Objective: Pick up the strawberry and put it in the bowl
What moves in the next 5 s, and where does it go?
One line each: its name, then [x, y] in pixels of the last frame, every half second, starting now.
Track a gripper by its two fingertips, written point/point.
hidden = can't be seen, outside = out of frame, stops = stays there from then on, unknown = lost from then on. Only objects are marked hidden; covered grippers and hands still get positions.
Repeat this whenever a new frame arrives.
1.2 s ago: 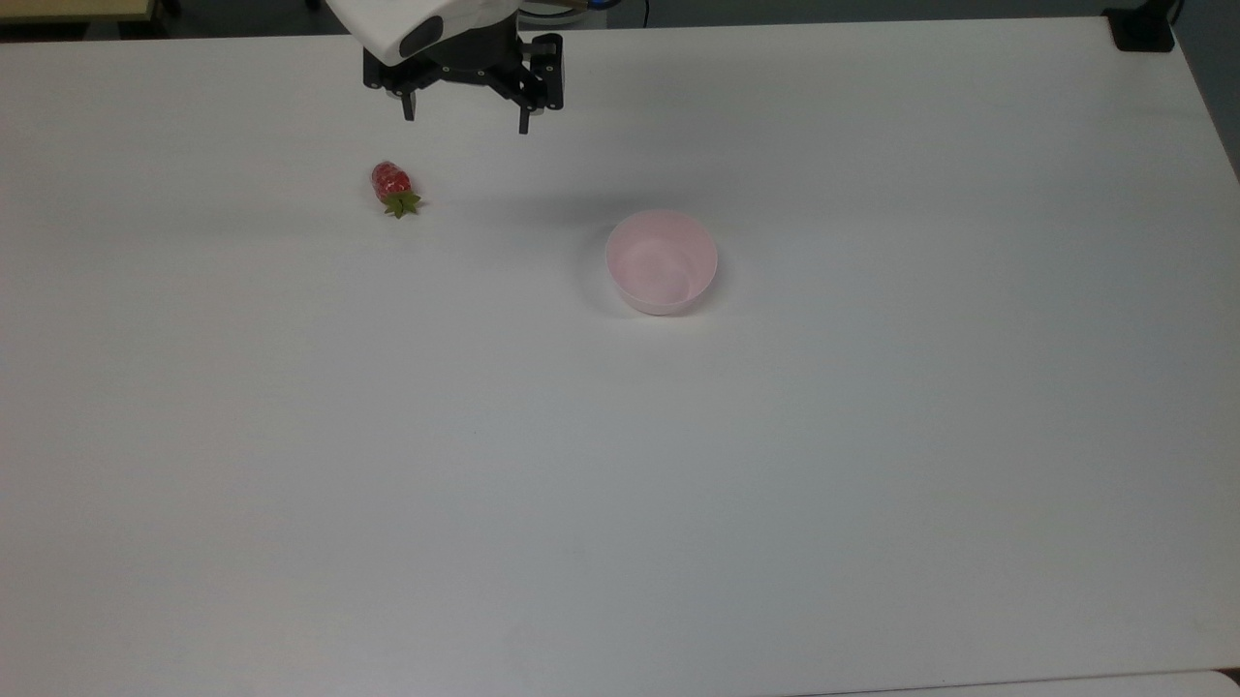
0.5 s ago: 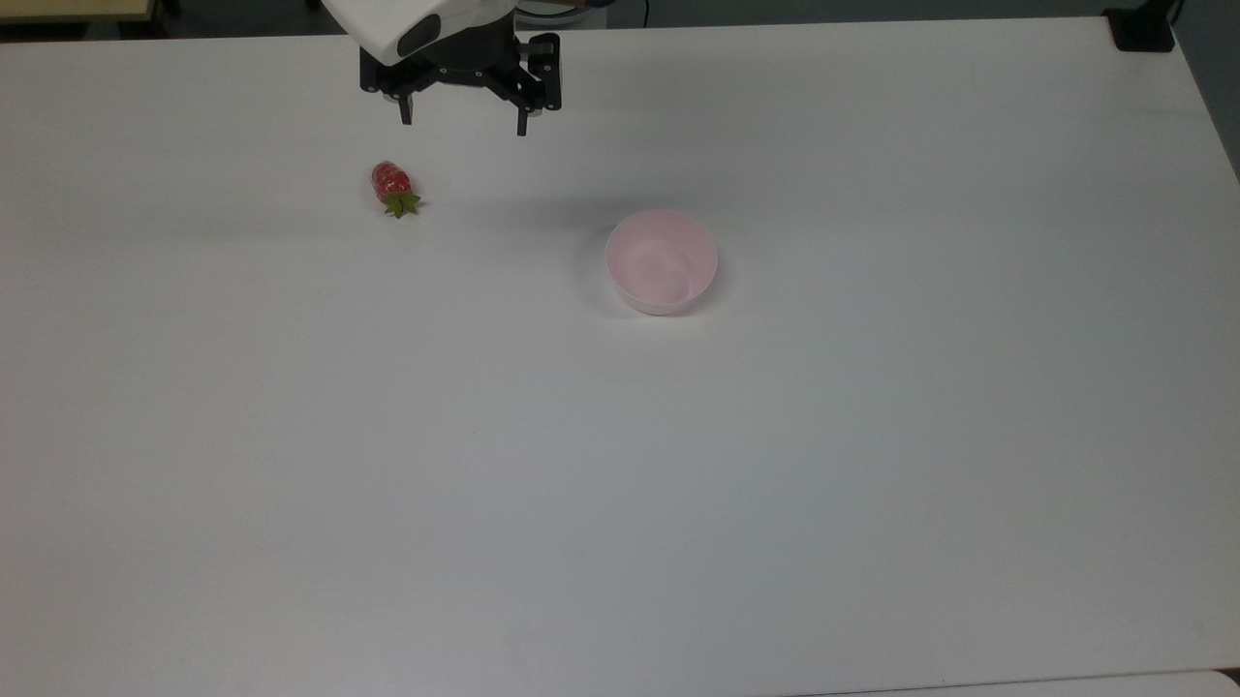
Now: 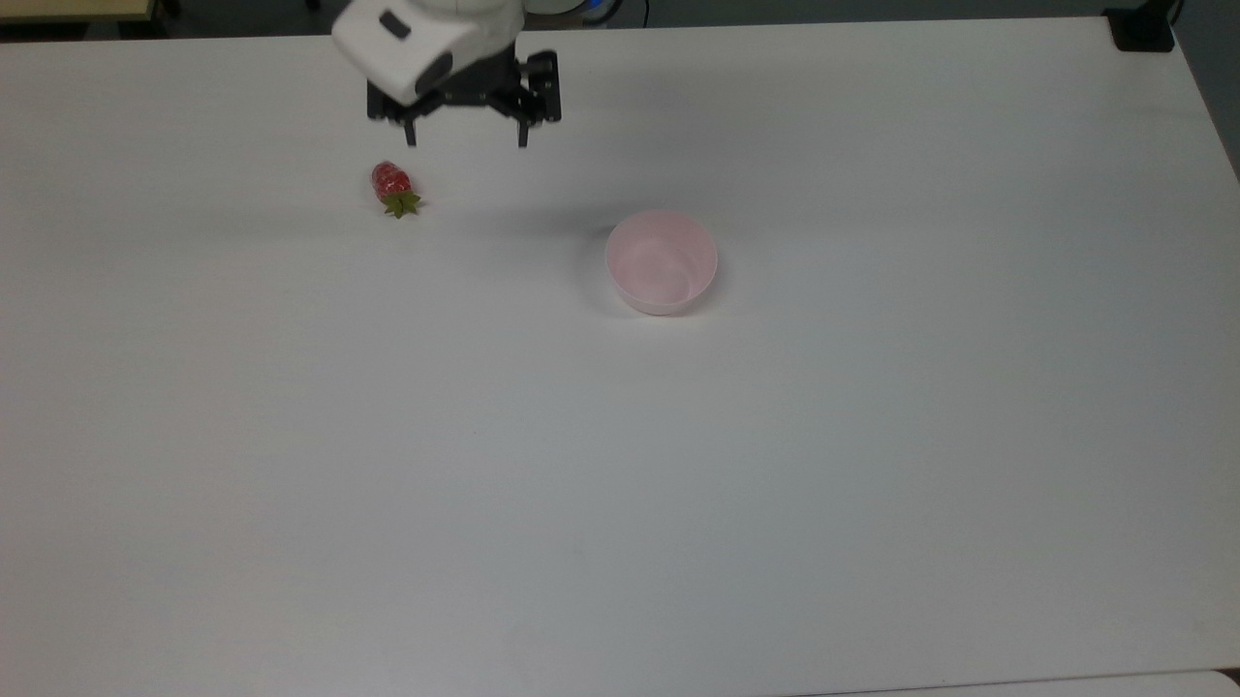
red strawberry: [395, 188] [395, 188] [395, 188] [395, 188] [395, 186] [392, 162] [425, 147] [606, 189] [637, 251] [635, 261] [635, 261]
gripper: [416, 137]/[515, 138] [376, 191]/[462, 183] [386, 201]/[458, 183] [379, 200]/[440, 183] [383, 196]/[415, 185] [371, 184]/[404, 174] [398, 147]/[438, 138] [582, 193]/[619, 185] [613, 256]/[673, 243] [571, 236]/[659, 229] unknown

